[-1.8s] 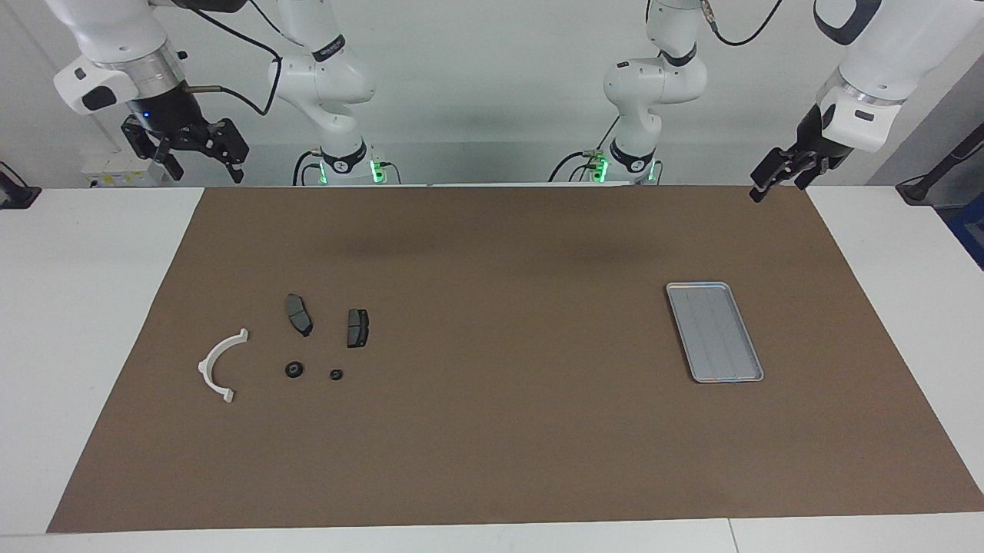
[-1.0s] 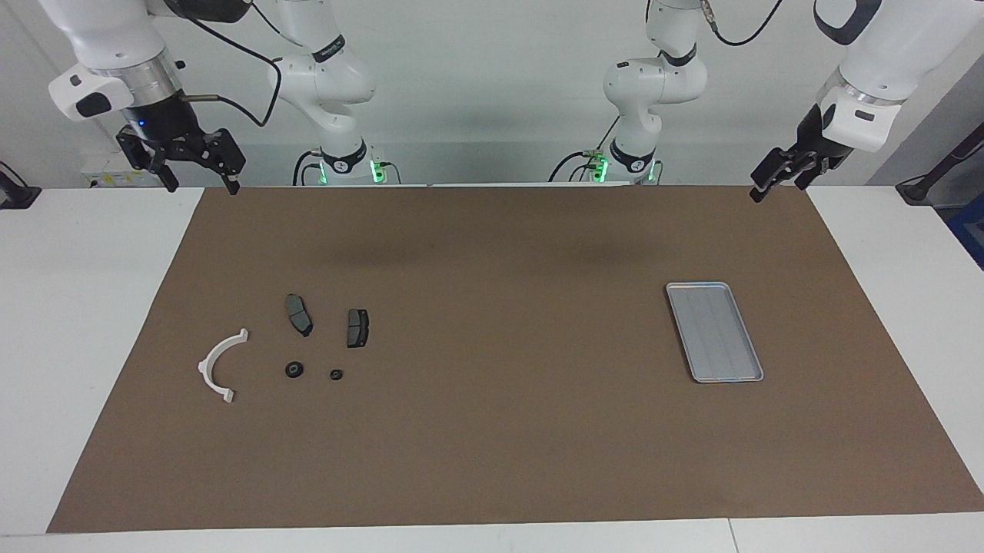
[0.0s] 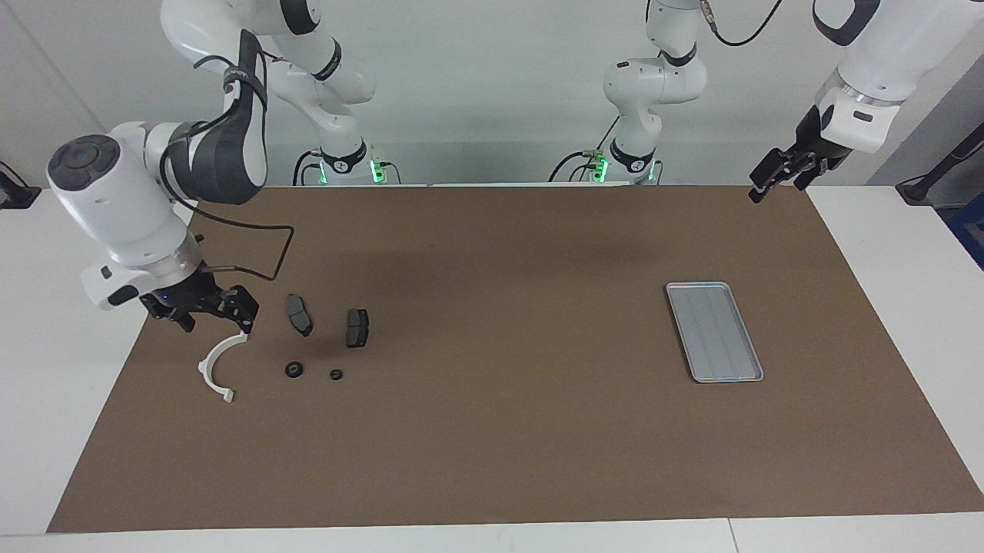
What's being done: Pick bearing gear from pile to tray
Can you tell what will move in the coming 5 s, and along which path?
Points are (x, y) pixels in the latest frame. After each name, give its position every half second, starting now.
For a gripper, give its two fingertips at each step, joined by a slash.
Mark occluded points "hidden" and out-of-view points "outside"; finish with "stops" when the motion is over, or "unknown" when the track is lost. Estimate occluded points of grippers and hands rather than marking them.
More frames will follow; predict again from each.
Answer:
larger black bearing gear: (294, 369) (294, 369) (294, 369) (294, 369) (294, 369) (294, 369) (330, 357) (399, 333) (476, 309) (509, 309) (512, 316)
robot's left gripper: (758, 197)/(799, 185) (753, 194)/(794, 182) (750, 194)/(791, 182) (748, 203)/(786, 190) (744, 203)/(782, 189) (744, 207)/(782, 194) (732, 210)/(769, 195) (723, 220)/(758, 203) (708, 227)/(743, 211) (695, 235)/(729, 218) (690, 242)/(724, 225)
robot's right gripper: (201, 343)/(254, 344) (235, 364)/(284, 364) (247, 371)/(295, 370) (265, 374)/(310, 372) (273, 370)/(313, 369) (285, 371)/(302, 371) (284, 367)/(301, 366) (384, 337)/(402, 337) (475, 306)/(492, 306) (506, 314)/(522, 314) (506, 320)/(521, 319)

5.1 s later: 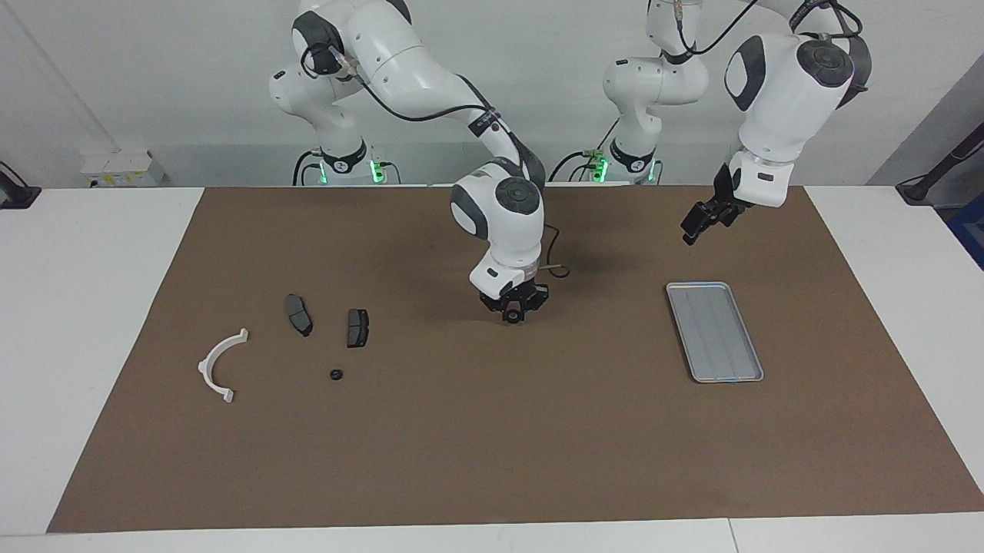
robot's left gripper: (689, 243)/(723, 226) (689, 250)/(721, 232) (667, 267)/(699, 248) (606, 296)/(637, 275) (515, 318)/(548, 296) (495, 329)/(526, 308) (505, 333)/(535, 311) (502, 331)/(532, 310) (499, 328)/(527, 309) (501, 328)/(527, 311) (511, 325)/(523, 317)
robot's right gripper: (506, 322)/(521, 321) (501, 322)/(525, 322) (471, 324)/(507, 326) (346, 351)/(387, 350) (297, 362)/(339, 358) (311, 368)/(350, 364) (320, 371)/(353, 368) (324, 371)/(352, 368) (317, 374)/(345, 370) (325, 375)/(343, 372) (329, 375)/(341, 373)

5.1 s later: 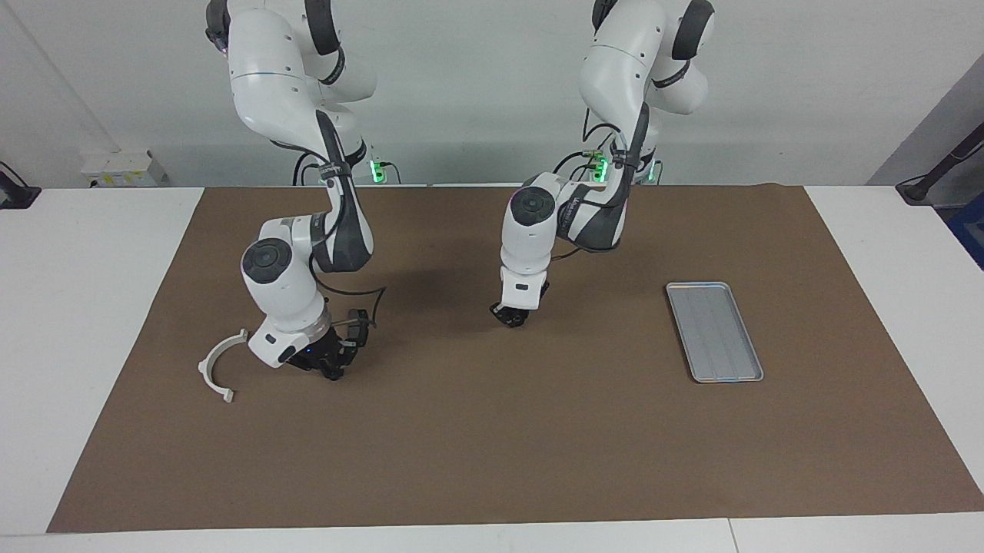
larger black bearing gear: (512, 321) (578, 311) (670, 300) (703, 309) stops
smaller black bearing gear: (335, 375) (379, 353) (464, 318) (507, 312) (514, 319) stops
robot's left gripper: (512, 324)/(524, 316) (579, 312)/(591, 303) (665, 304)/(678, 297) (705, 316)/(718, 311) (696, 314)/(708, 309) (691, 315)/(703, 310) (694, 313)/(717, 304) (611, 311)/(638, 295) (522, 332)/(547, 315) (511, 337)/(536, 320) (506, 332)/(528, 317)
robot's right gripper: (330, 375)/(342, 373) (358, 357)/(370, 355) (458, 319)/(470, 318) (509, 307)/(519, 306) (510, 321)/(520, 320) (495, 320)/(532, 318) (432, 323)/(479, 322) (301, 299)/(356, 294) (222, 245)/(279, 240) (225, 225)/(279, 221) (215, 216)/(272, 213)

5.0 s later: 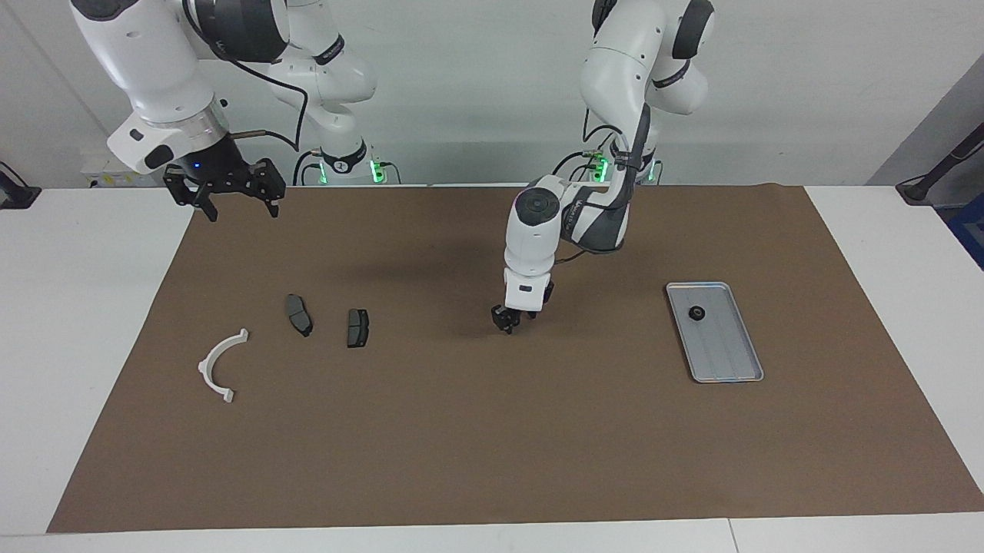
smaller black bearing gear: (514, 321) (515, 321) (564, 324) (663, 323) (732, 327) (728, 340) stops
robot's left gripper: (506, 332)/(528, 317) (514, 326)/(521, 320) (599, 325)/(607, 319) (720, 323)/(728, 318) (732, 339)/(740, 334) (730, 346)/(738, 341) (727, 350)/(735, 345) (725, 347)/(753, 330) (754, 292)/(787, 273) (777, 242)/(815, 225) (785, 222)/(825, 208)
robot's right gripper: (215, 216)/(272, 213) (214, 216)/(271, 212) (212, 216)/(269, 212) (212, 216)/(269, 213) (211, 216)/(268, 212) (199, 214)/(257, 211) (190, 207)/(249, 205) stops

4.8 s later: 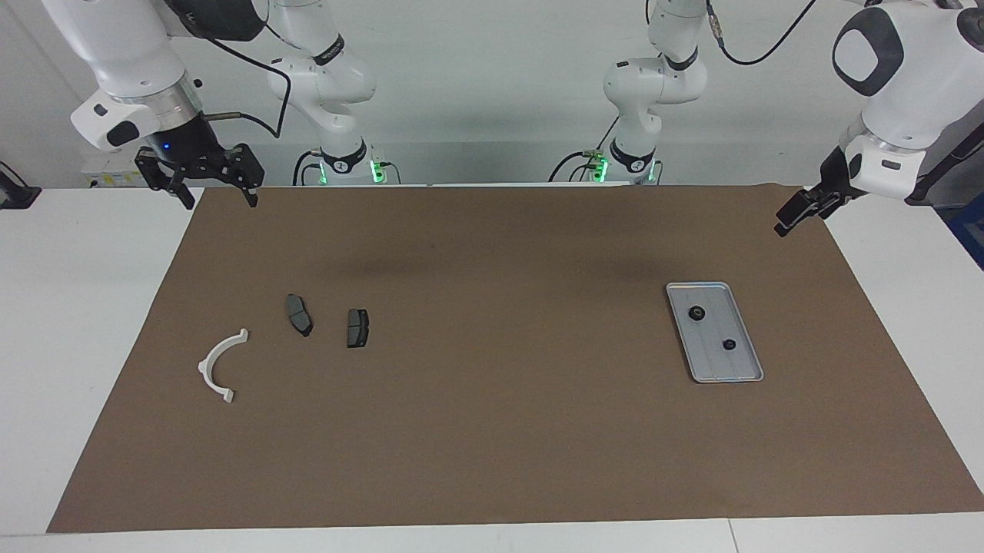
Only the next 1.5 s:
robot's left gripper: (784, 231)/(822, 215) (778, 220)/(822, 210) (765, 220)/(810, 212) (757, 221)/(804, 214)

